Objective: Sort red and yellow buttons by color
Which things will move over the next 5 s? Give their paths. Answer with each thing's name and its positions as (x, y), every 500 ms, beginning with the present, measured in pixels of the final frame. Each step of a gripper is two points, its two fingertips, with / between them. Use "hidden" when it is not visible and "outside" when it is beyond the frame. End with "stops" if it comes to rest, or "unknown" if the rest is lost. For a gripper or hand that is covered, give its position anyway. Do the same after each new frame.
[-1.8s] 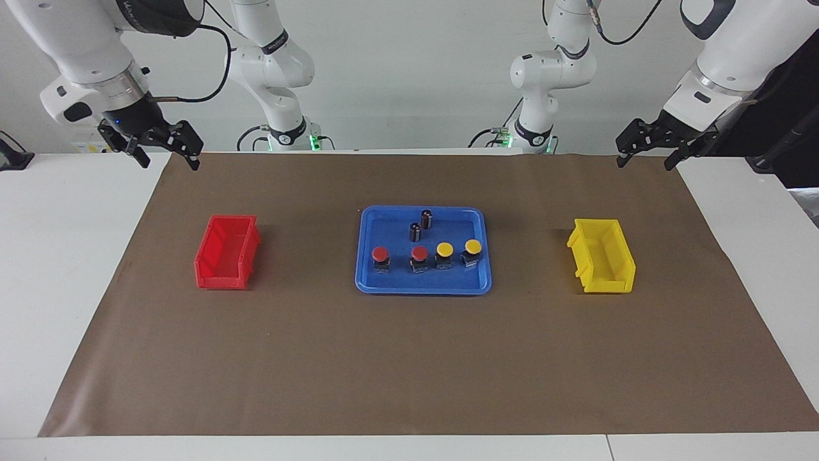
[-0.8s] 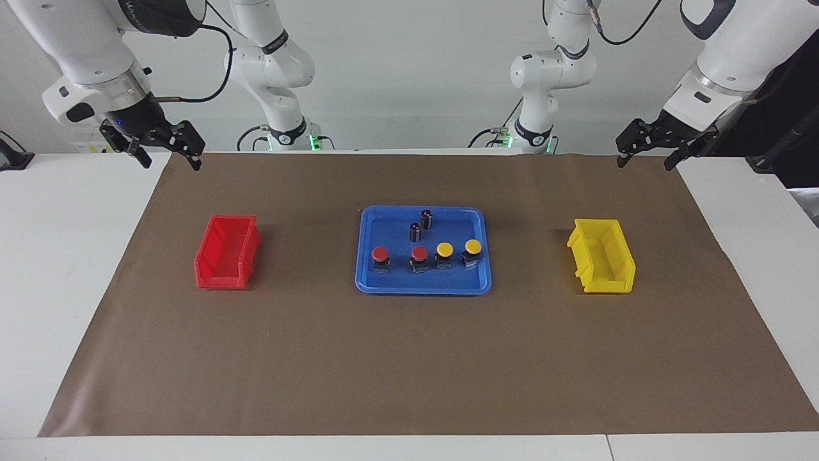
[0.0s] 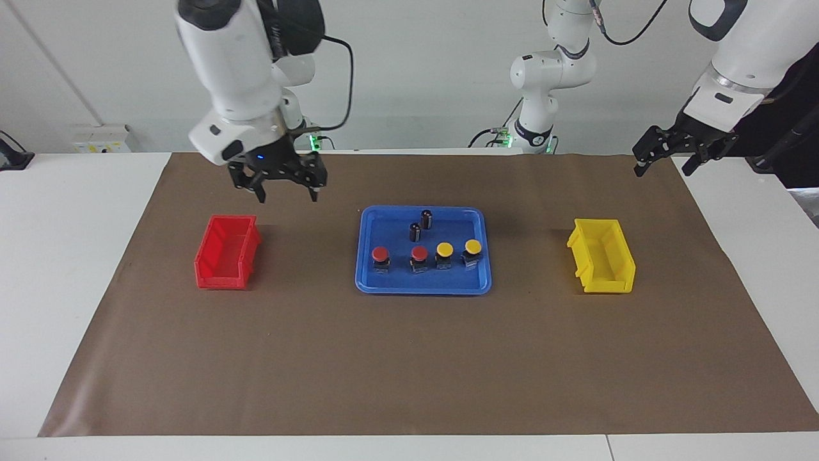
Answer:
red push button: (380, 259) (380, 259) (380, 259) (380, 259) (380, 260) (370, 258) (302, 243) (223, 230) (227, 235) stops
robot's left gripper: (641, 173)/(686, 172) (639, 175)/(683, 173) (638, 175)/(682, 173) (636, 174)/(680, 173) (634, 173)/(677, 172) (633, 175)/(676, 173) (533, 214)/(570, 210) (478, 239)/(506, 234) (463, 247)/(490, 243) (463, 250)/(487, 246) (462, 252)/(483, 248)
robot's right gripper: (270, 202)/(317, 201) (358, 250)/(398, 250) (360, 247)/(394, 247) (364, 253)/(395, 252) (364, 256)/(392, 255) (368, 258)/(384, 258) (268, 233)/(287, 232) (204, 233)/(222, 231) (214, 236)/(230, 234) (223, 241)/(239, 238) (207, 236)/(240, 231)

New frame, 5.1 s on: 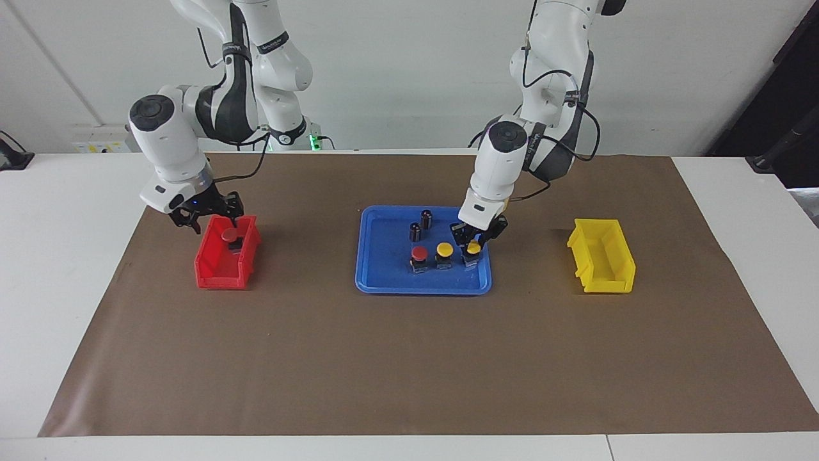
red push button: (418, 259) (418, 259) (418, 259) (418, 259) (418, 259) (418, 259) (416, 259) (387, 257) (256, 238) (223, 247) (216, 254)
yellow push button: (471, 252) (483, 241) (580, 226) (620, 230) (608, 240) (601, 245) stops
robot's left gripper: (463, 252)/(480, 248) (472, 241)/(487, 238) (575, 220)/(591, 219) (617, 225)/(633, 225) (600, 238)/(615, 238) (596, 242)/(611, 242) (594, 241)/(615, 241) (605, 227)/(637, 227) (493, 228)/(528, 223) (434, 244)/(466, 238) (431, 255)/(460, 249)
robot's right gripper: (200, 232)/(234, 226) (234, 230)/(277, 225) (366, 239)/(406, 240) (403, 263)/(435, 265) (400, 260)/(429, 262) (401, 259)/(429, 261) (410, 258)/(427, 259) (381, 258)/(397, 259) (239, 236)/(258, 233) (199, 248)/(217, 243) (203, 254)/(220, 250)

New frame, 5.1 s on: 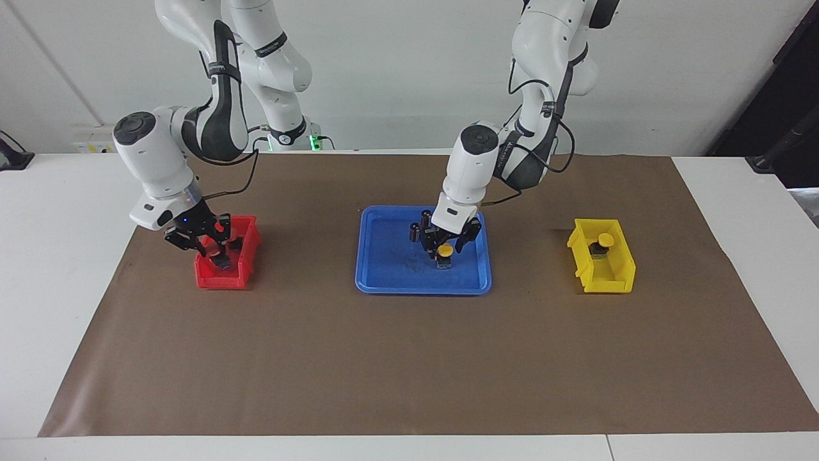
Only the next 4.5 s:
yellow push button: (444, 255) (449, 254) (544, 248) (612, 255) (620, 261) (614, 263) (608, 269) stops
robot's left gripper: (431, 257)/(457, 252) (439, 256)/(453, 252) (536, 243)/(552, 240) (624, 253)/(640, 251) (614, 260)/(629, 259) (609, 263)/(623, 261) (604, 270)/(617, 269) (601, 270)/(622, 268) (612, 249)/(647, 246) (623, 190)/(666, 190)
robot's right gripper: (205, 255)/(222, 251) (213, 262)/(229, 258) (199, 258)/(231, 250) (174, 223)/(216, 215) (154, 164)/(200, 163) (139, 164)/(183, 165) (133, 163)/(176, 164) (139, 163)/(185, 165) stops

